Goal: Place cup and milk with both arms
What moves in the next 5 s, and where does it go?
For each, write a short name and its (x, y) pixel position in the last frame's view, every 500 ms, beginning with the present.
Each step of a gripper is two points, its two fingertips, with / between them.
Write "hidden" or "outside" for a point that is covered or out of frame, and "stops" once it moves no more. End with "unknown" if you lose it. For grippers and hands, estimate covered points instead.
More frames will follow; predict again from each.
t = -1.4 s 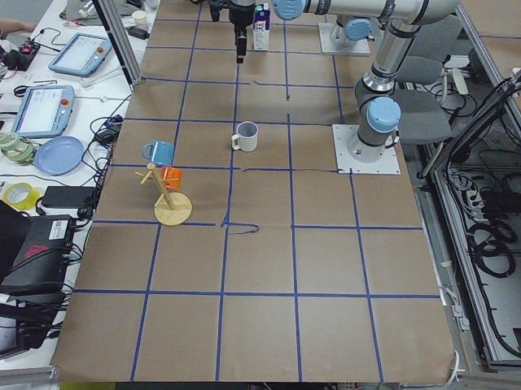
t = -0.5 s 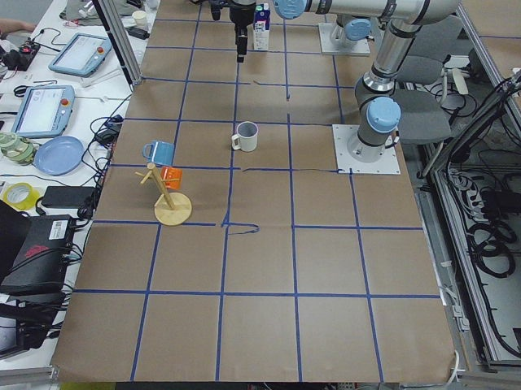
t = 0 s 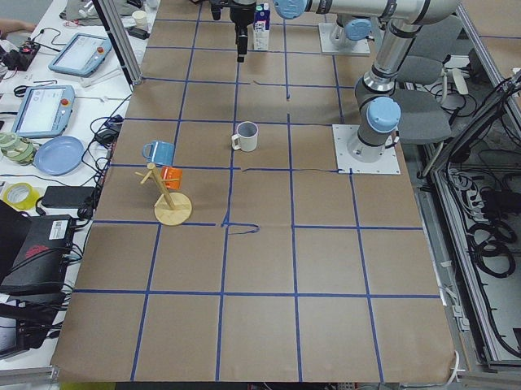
white mug: (246, 136) (246, 136) (246, 136) (246, 136) (246, 136) (246, 136) (245, 136) (238, 129) (224, 108) (219, 82) (219, 77)
robot's left gripper: (241, 63)/(239, 47) (241, 64)/(239, 48) (242, 66)/(240, 50) (240, 97)/(239, 79) (244, 137)/(243, 119) (246, 147)/(245, 130) (246, 147)/(245, 139) (243, 138)/(243, 137) (226, 111)/(226, 111) (221, 84)/(221, 83) (220, 79)/(220, 78)
robot's right gripper: outside outside outside outside (258, 9)/outside (260, 13)/(259, 2) (260, 13)/(259, 2) (254, 4)/outside outside stops

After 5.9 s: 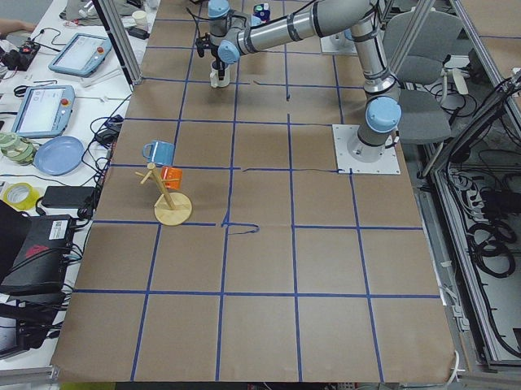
blue and white milk carton: (261, 28) (261, 28) (261, 28) (261, 28) (261, 28) (260, 26) (256, 22) (243, 28) (229, 35) (222, 42) (221, 47)
robot's left gripper: (222, 80)/(221, 75) (215, 83)/(214, 69) (222, 73)/(221, 57) (230, 65)/(228, 48) stops
robot's right gripper: outside outside (258, 10)/outside (260, 16)/(259, 6) (264, 22)/(263, 12) (264, 21)/(264, 17) (259, 17)/(259, 12) (240, 13)/(240, 8) (227, 27)/(228, 23) (227, 40)/(229, 35) (226, 45)/(227, 41)

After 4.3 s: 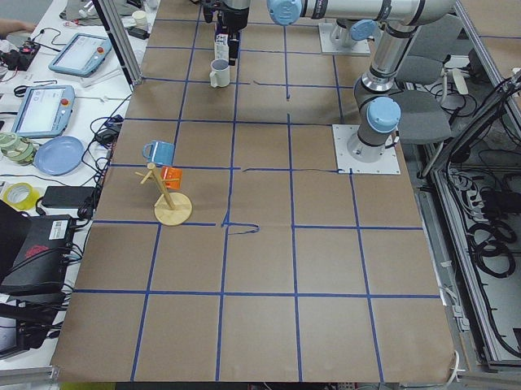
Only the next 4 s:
blue and white milk carton: (222, 39) (221, 44) (221, 50) stops
robot's right gripper: (227, 36)/(229, 31) (226, 43)/(228, 39) (226, 46)/(227, 42) (226, 46)/(228, 41) (227, 47)/(229, 41) (224, 39)/(228, 29) (232, 11)/(236, 1) outside outside

